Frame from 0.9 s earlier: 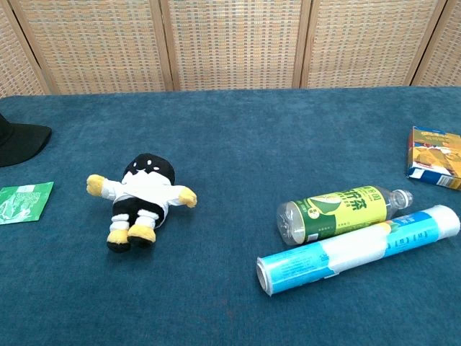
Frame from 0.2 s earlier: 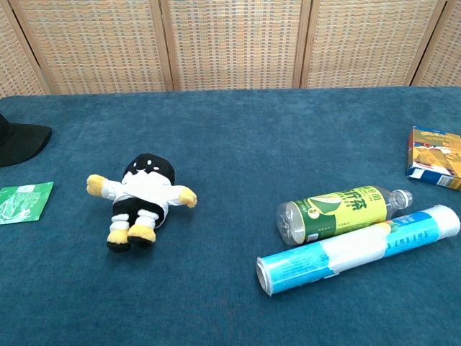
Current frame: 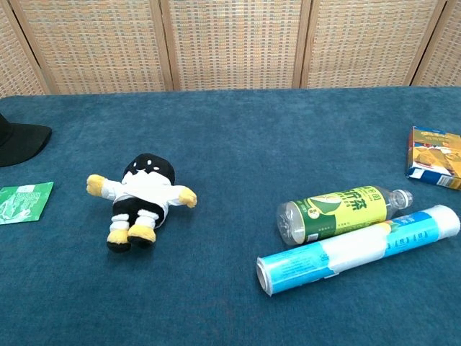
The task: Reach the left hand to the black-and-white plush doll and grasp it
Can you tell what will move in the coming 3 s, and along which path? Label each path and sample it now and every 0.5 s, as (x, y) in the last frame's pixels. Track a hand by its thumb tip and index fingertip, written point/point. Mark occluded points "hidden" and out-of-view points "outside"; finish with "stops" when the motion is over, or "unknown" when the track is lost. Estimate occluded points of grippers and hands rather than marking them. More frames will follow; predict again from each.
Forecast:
left robot hand: outside outside (3, 165)/(29, 132) (69, 195)/(87, 167) (87, 196)/(101, 172) (100, 186)/(108, 171) (98, 184)/(104, 171)

